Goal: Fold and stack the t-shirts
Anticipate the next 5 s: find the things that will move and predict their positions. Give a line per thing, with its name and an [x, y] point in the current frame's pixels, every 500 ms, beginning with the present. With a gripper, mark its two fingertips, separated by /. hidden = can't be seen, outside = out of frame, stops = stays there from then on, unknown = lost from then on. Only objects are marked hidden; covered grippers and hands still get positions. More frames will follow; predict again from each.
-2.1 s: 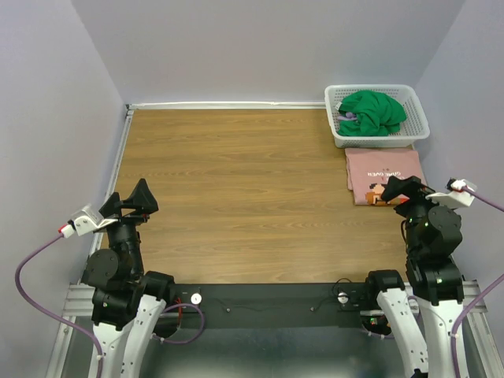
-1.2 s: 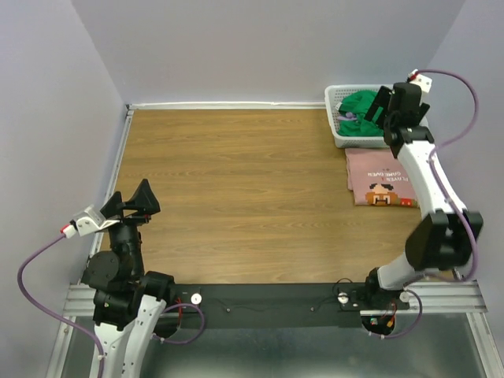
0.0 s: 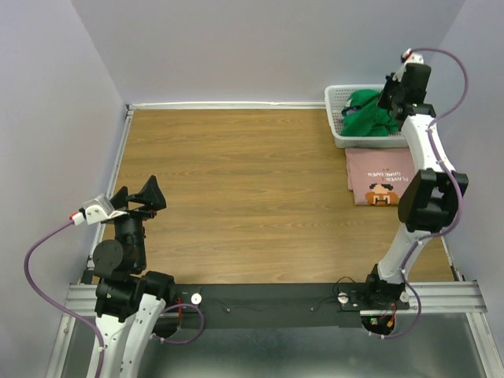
green t-shirt: [372, 115] [321, 126] [286, 146] [260, 173] [250, 184] [252, 183] [256, 178] [249, 175] [222, 165] [196, 156] [180, 155]
lavender t-shirt: [360, 115] [351, 116] [323, 128] [282, 148] [265, 156] [273, 150] [298, 129] [308, 117] [304, 128] [301, 138] [305, 143]
white plastic basket: [376, 116] [369, 117] [350, 120] [323, 124] [312, 125] [312, 125] [312, 125] [310, 127] [301, 131] [293, 136] [295, 138]
robot's left gripper: [125, 185]/[151, 175] [125, 186]/[152, 177] [126, 186]/[152, 177] [142, 178]/[169, 173] [185, 171]/[208, 170] [213, 178]/[235, 179] [223, 180]/[245, 179] [225, 198]/[227, 198] [193, 191]/[193, 191] [167, 155]/[167, 155] [132, 114]/[132, 114]
robot's right gripper: [379, 98]/[379, 98] [292, 55]/[292, 55] [174, 202]/[184, 192] [254, 128]/[276, 121] [273, 140]/[290, 137] [282, 137]/[282, 137] [305, 89]/[305, 89] [323, 63]/[323, 63] [319, 76]/[319, 76] [316, 128]/[316, 128] [339, 136]/[339, 136]

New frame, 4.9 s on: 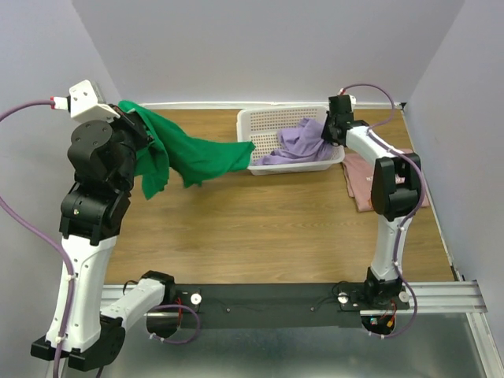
green t-shirt: [180, 150] [183, 169] [186, 189] [187, 201] stops
lavender t-shirt: [301, 145] [317, 139] [334, 134] [345, 131] [347, 131] [357, 112] [376, 112] stops
white plastic basket: [290, 139] [311, 135] [332, 130] [345, 127] [343, 126] [353, 111] [371, 111] stops
folded pink printed t-shirt: [384, 180] [390, 181] [396, 183] [400, 184] [400, 184] [400, 184] [400, 184] [400, 184] [400, 184] [400, 184] [395, 183]
robot's left gripper: [136, 114]/[136, 114] [156, 140]/[156, 140] [165, 177]/[187, 171] [165, 180]/[188, 175] [166, 178]/[188, 173] stops
robot's right gripper: [328, 137]/[328, 137] [369, 125]/[372, 127] [332, 125]/[351, 132] [337, 154]/[346, 170] [336, 147]/[337, 154] [360, 137]/[360, 139] [371, 134]/[371, 136] [372, 118]/[370, 135] [370, 119]/[375, 139] [386, 158]/[389, 167] [365, 169]/[369, 173]

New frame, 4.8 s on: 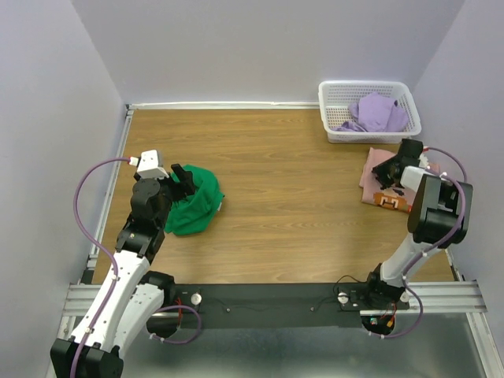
green t-shirt: [187, 201] [187, 201] [187, 201] [187, 201] [187, 201] [187, 201] [187, 200] [219, 184] [262, 181] [271, 192] [263, 195]
folded pink printed t-shirt: [399, 184] [389, 182] [385, 183] [386, 184] [387, 174] stops
robot's left gripper: [167, 175]/[190, 171] [167, 176]/[190, 171] [168, 176]/[190, 172] [168, 176]/[190, 172] [168, 176]/[190, 172] [188, 188]/[210, 184] [198, 187]/[221, 182] [222, 175]/[222, 175] [249, 160]/[249, 160] [208, 161]/[219, 163] [227, 185]/[246, 183]
robot's right gripper: [373, 171]/[377, 177] [356, 169]/[361, 173] [362, 182]/[370, 187] [384, 198]/[393, 210] [385, 185]/[394, 196] [364, 167]/[379, 182] [306, 185]/[323, 192] [310, 189]/[327, 196] [324, 178]/[343, 184] [316, 188]/[335, 192] [310, 201]/[329, 205]

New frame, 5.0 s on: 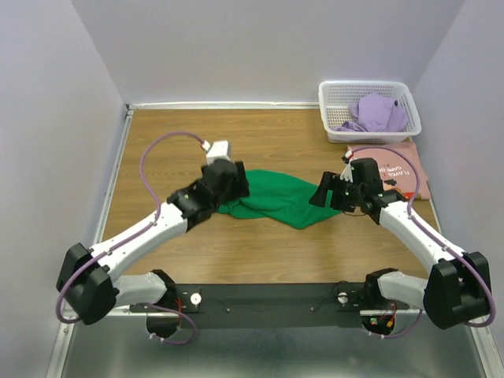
green t-shirt: [263, 195] [263, 195] [263, 195] [264, 196] [263, 198] [242, 197] [239, 192] stops
robot's left gripper: [227, 185]/[246, 183] [234, 215]/[246, 208] [229, 220]/[239, 213] [235, 215]/[235, 215] [214, 194]/[214, 194] [176, 186]/[176, 186] [190, 153]/[193, 152] [175, 180]/[194, 172] [178, 207]/[195, 196] [185, 204]/[199, 196] [190, 197]/[197, 193]
robot's right gripper: [310, 201]/[329, 205] [310, 206]/[329, 211] [309, 207]/[328, 211] [310, 207]/[330, 211] [314, 203]/[331, 208] [319, 196]/[332, 201] [315, 175]/[331, 180] [321, 175]/[339, 181] [320, 184]/[338, 190] stops

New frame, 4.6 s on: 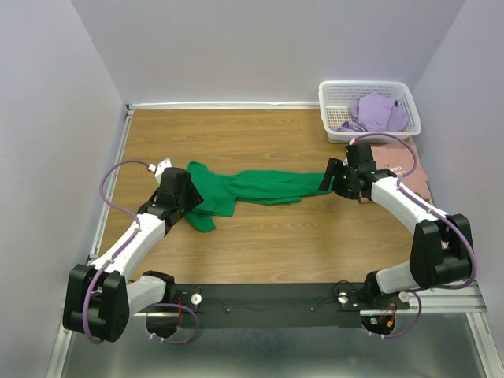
green t-shirt: [239, 191] [239, 191] [239, 191] [239, 191] [239, 191] [240, 191] [240, 191] [240, 191] [237, 165] [231, 142] [224, 167]
robot's left gripper: [186, 202]/[199, 195] [191, 197]/[197, 194] [195, 198]/[200, 194] [189, 202]/[195, 198] [188, 191]/[188, 191] [183, 181]/[183, 181] [182, 182]/[182, 182] [182, 184]/[182, 184] [168, 134]/[168, 134] [106, 39]/[106, 39] outside
robot's right gripper: [321, 188]/[339, 193] [321, 188]/[339, 193] [321, 188]/[339, 194] [321, 190]/[339, 196] [327, 190]/[346, 196] [330, 193]/[342, 197] [330, 188]/[342, 193] [332, 186]/[337, 188] [336, 152]/[336, 152] [372, 64]/[372, 64] [411, 80]/[411, 80]

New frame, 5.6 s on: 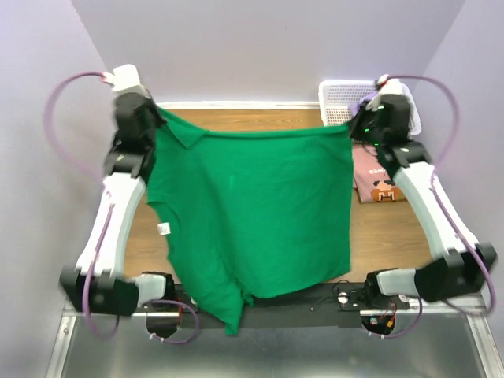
green t-shirt: [250, 209] [254, 203] [254, 197] [254, 201] [255, 203] [257, 206] stops
robot's left gripper: [149, 104]/[149, 104] [178, 124]/[178, 124] [175, 126]/[175, 126] [177, 144]/[177, 144] [182, 160]/[182, 160] [184, 175]/[184, 175] [184, 177]/[184, 177] [186, 192]/[186, 192] [186, 190]/[186, 190] [189, 189]/[189, 189] [184, 207]/[194, 193]
robot's right gripper: [350, 122]/[350, 122] [332, 151]/[332, 151] [332, 137]/[332, 137] [334, 137]/[334, 137] [336, 138]/[336, 138] [336, 146]/[336, 146] [337, 152]/[337, 152] [337, 162]/[337, 162] [337, 163]/[337, 163] [337, 163]/[337, 163] [333, 165]/[341, 167]

